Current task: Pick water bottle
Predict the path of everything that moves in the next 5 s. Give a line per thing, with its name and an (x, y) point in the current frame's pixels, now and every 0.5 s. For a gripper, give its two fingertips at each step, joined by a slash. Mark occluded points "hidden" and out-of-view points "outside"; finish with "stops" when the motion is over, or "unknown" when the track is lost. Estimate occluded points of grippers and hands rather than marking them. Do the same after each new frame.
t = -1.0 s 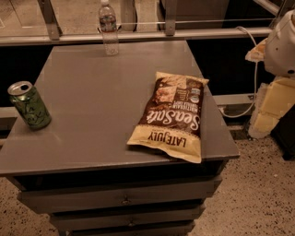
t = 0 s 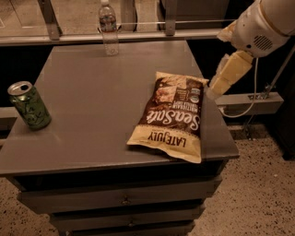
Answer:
robot gripper: (211, 96)/(210, 87) (187, 84)/(188, 74) (183, 83)/(185, 73) (168, 72)/(170, 63) (144, 53)/(148, 43) (126, 48)/(131, 38) (111, 49)/(118, 39) (110, 48)/(117, 38) (107, 44)/(114, 34) (104, 41)/(111, 31) (100, 40)/(106, 30)

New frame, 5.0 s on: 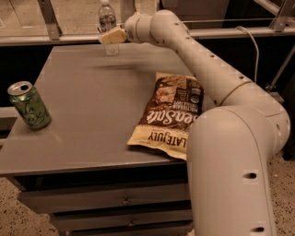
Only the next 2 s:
clear plastic water bottle: (109, 28) (109, 28) (108, 28) (113, 23) (117, 19)
robot gripper: (100, 40)/(106, 30) (97, 40)/(103, 30) (97, 35)/(102, 29) (103, 29)/(106, 25) (107, 26)/(111, 22)

